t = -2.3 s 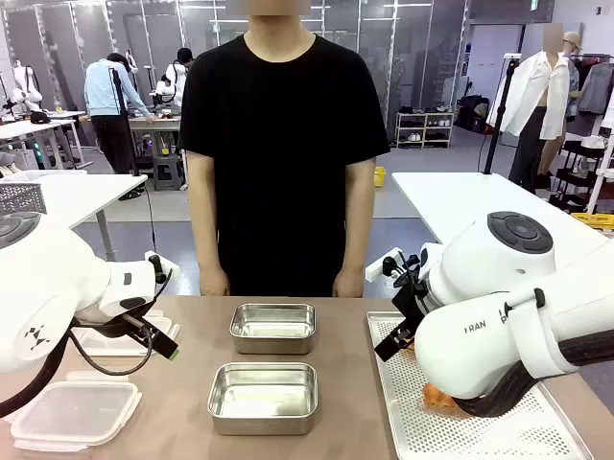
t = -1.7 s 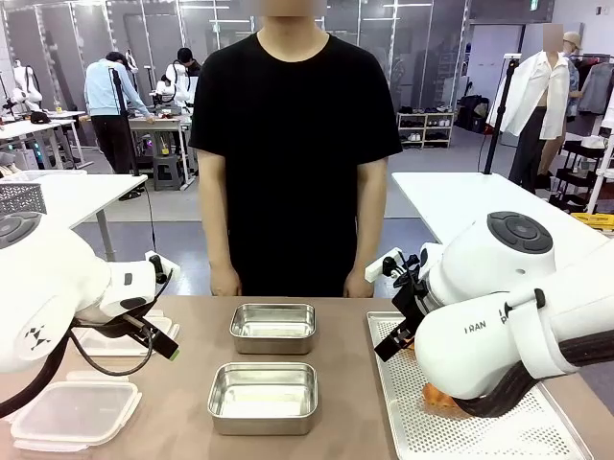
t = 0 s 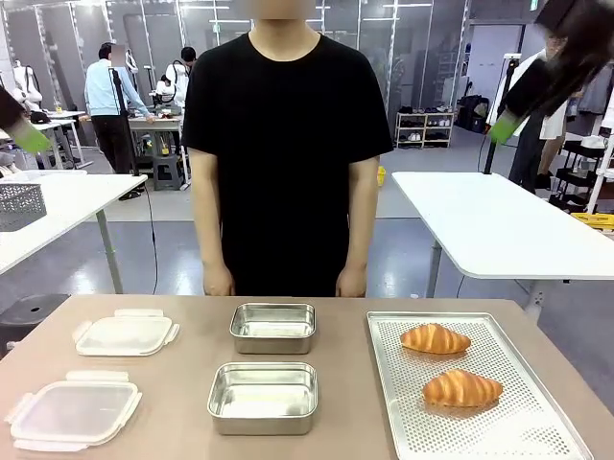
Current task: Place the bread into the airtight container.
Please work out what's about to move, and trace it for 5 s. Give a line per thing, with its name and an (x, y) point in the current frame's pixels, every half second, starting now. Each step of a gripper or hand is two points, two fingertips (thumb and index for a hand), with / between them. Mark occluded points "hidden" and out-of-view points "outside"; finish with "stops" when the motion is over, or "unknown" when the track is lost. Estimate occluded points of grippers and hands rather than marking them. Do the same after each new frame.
robot's left gripper: (29, 136)/outside outside outside outside outside outside stops
robot's right gripper: (549, 103)/(506, 123) outside outside outside outside outside outside outside (565, 196)/(553, 241) (518, 299)/(517, 343) (512, 322)/(511, 362)

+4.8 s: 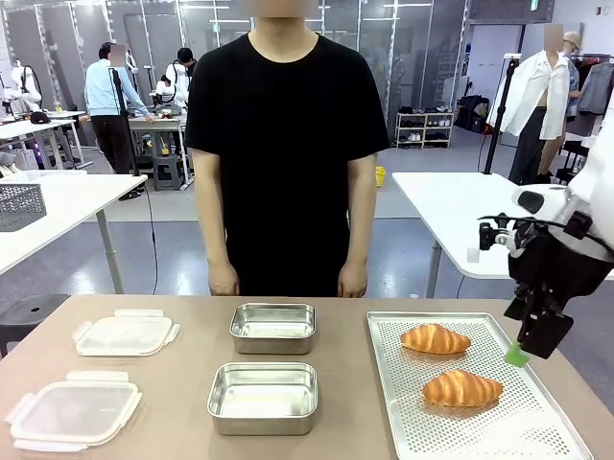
large golden croissant: (462, 388) (462, 388) (462, 388) (462, 388) (462, 388) (462, 388) (462, 388) (462, 388) (462, 388) (461, 384) (450, 366)
hand on the left: (238, 295)/(231, 306) (236, 296)/(229, 307) (224, 297)/(218, 307) (214, 296)/(207, 306) (233, 298)/(226, 308) (240, 298)/(234, 308) (238, 297)/(231, 308) stops
hand on the right: (340, 294)/(345, 304) (337, 292)/(343, 301) (329, 293)/(335, 302) (321, 296)/(328, 306) (340, 297)/(346, 306) (347, 296)/(353, 306) (344, 296)/(350, 307) (340, 296)/(347, 307) stops
robot's right gripper: (512, 320)/(512, 360) (512, 318)/(511, 359) (491, 330)/(494, 372) (462, 347)/(468, 388) (461, 357)/(476, 397) (467, 371)/(482, 411) (460, 374)/(475, 414) (461, 371)/(473, 409) (460, 381)/(469, 408) (459, 381)/(465, 401) (458, 355)/(466, 374)

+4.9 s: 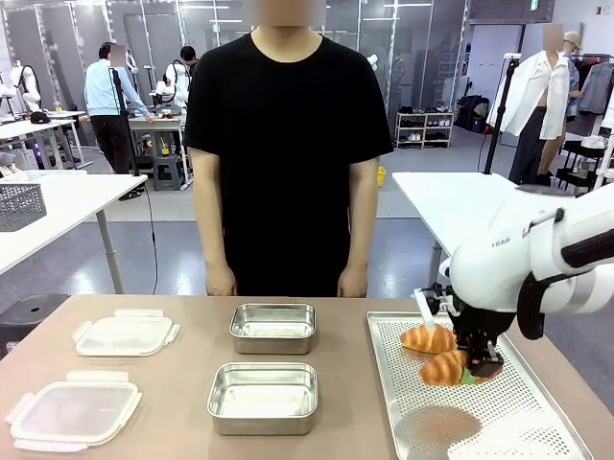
large golden croissant: (461, 368) (405, 356) (349, 344) (299, 347) (273, 369) (264, 384) (263, 388) (267, 406) stops
hand on the left: (235, 297)/(228, 308) (234, 297)/(228, 307) (234, 296)/(228, 307) (234, 295)/(228, 305) (240, 291)/(234, 302) (253, 287)/(248, 300) (270, 289)/(264, 301) (273, 289)/(268, 302) (261, 288)/(255, 301) (237, 289)/(231, 301) (210, 288)/(204, 299)
hand on the right: (339, 296)/(345, 308) (339, 296)/(345, 308) (339, 296)/(345, 308) (339, 296)/(345, 308) (344, 297)/(351, 308) (359, 299)/(366, 310) (378, 299)/(385, 310) (380, 299)/(387, 311) (366, 299)/(373, 311) (344, 297)/(350, 307) (328, 295)/(333, 307)
robot's right gripper: (458, 363)/(465, 383) (437, 329)/(442, 347) (362, 329)/(363, 346) (302, 337)/(298, 354) (279, 364)/(272, 382) (270, 377)/(262, 397) (271, 368)/(257, 400) stops

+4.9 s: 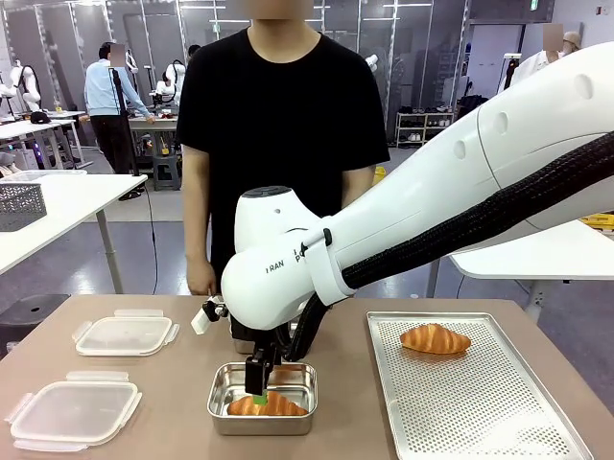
clear plastic lid: (75, 411) (75, 411) (75, 411) (75, 411) (77, 411) (166, 327) (256, 313) (260, 360) (262, 389) stops
hand on the left: (214, 289)/(208, 300) (184, 287)/(178, 298) (118, 299)/(106, 320) (103, 355)/(89, 375) (108, 366)/(101, 379) (155, 292)/(144, 303) (220, 309)/(210, 336) (220, 355)/(203, 371) (219, 382)/(200, 398) (215, 383)/(202, 406) (214, 389)/(201, 399)
hand on the right: (331, 295)/(336, 307) (318, 295)/(323, 306) (313, 294)/(319, 305) (316, 292)/(322, 298) (318, 288)/(323, 296) (288, 248)/(292, 267) (303, 310)/(303, 331) (306, 361)/(318, 374) (309, 392)/(327, 412) (311, 393)/(330, 428) (310, 397)/(327, 436)
robot's right gripper: (275, 366)/(259, 401) (291, 342)/(273, 374) (378, 272)/(351, 293) (500, 183)/(464, 200) outside/(580, 73) (611, 62)/(552, 90) (503, 228)/(481, 258) (467, 288)/(456, 316) (467, 287)/(456, 315) (454, 306)/(451, 336) (435, 309)/(438, 339)

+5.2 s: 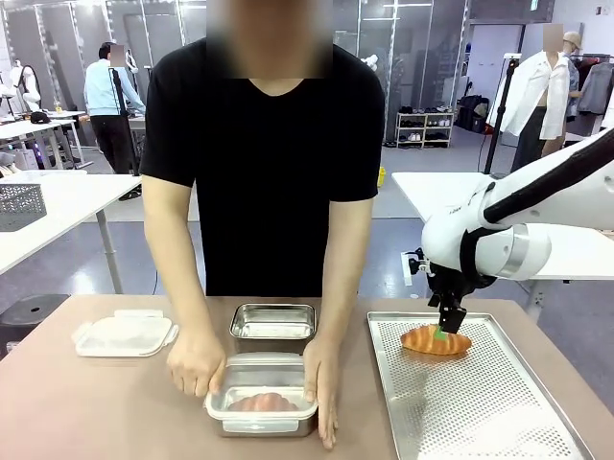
golden croissant: (436, 339) (436, 339) (436, 339) (434, 313) (476, 297) (612, 299) hidden hidden hidden hidden (507, 265)
hand on the left: (214, 392)/(201, 396) (214, 394)/(201, 399) (215, 392)/(201, 396) (215, 395)/(201, 400) (261, 397)/(251, 428) (264, 412)/(251, 433) (237, 361)/(226, 378) (211, 310)/(201, 322) (203, 282)/(195, 292) (224, 290)/(216, 301) (242, 291)/(235, 301)
hand on the right: (310, 400)/(324, 442) (315, 401)/(319, 448) (309, 403)/(319, 438) (311, 404)/(314, 454) (290, 375)/(303, 402) (278, 381)/(277, 391) (322, 338)/(325, 347) (365, 294)/(372, 303) (373, 272)/(381, 282) (327, 285)/(334, 293) (324, 289)/(328, 297)
robot's right gripper: (432, 308)/(437, 337) (431, 324)/(437, 350) (430, 338)/(433, 353) (429, 316)/(431, 329) (459, 299)/(460, 314) outside outside outside outside outside (492, 250)/(496, 273)

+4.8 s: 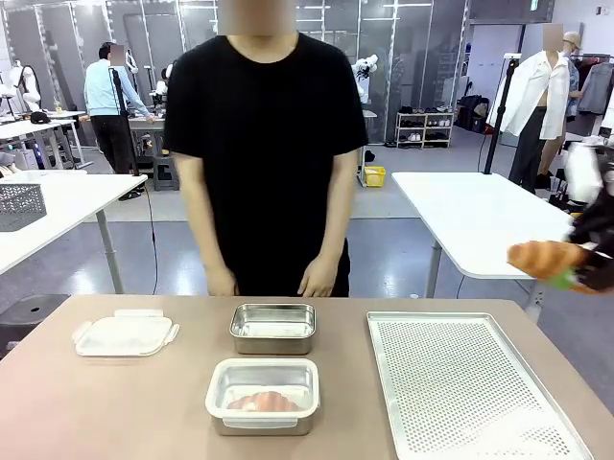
golden croissant: (559, 265) (428, 265) (331, 272) (295, 285) (279, 297) (278, 308) (276, 315) (275, 325) (275, 331) stops
hand on the left: (237, 294)/(229, 306) (250, 285)/(244, 294) (256, 285)/(250, 293) (217, 287)/(213, 295) (184, 291)/(178, 299) (188, 293)/(181, 303) (203, 293)/(196, 304) (214, 293)/(208, 303) (218, 292)/(211, 303) (215, 292)/(209, 302) (211, 291)/(204, 302)
hand on the right: (299, 292)/(306, 300) (361, 283)/(362, 294) (353, 289)/(357, 298) (325, 290)/(330, 299) (298, 293)/(304, 302) (301, 295)/(307, 304) (315, 296)/(321, 307) (326, 297)/(333, 307) (328, 296)/(334, 307) (324, 296)/(331, 307) (321, 296)/(328, 307)
robot's right gripper: (557, 260)/(559, 285) (412, 253)/(416, 273) (326, 268)/(328, 286) (287, 282)/(289, 299) (272, 293)/(273, 309) (276, 304)/(275, 319) (274, 311)/(273, 328) (274, 305)/(272, 330) stops

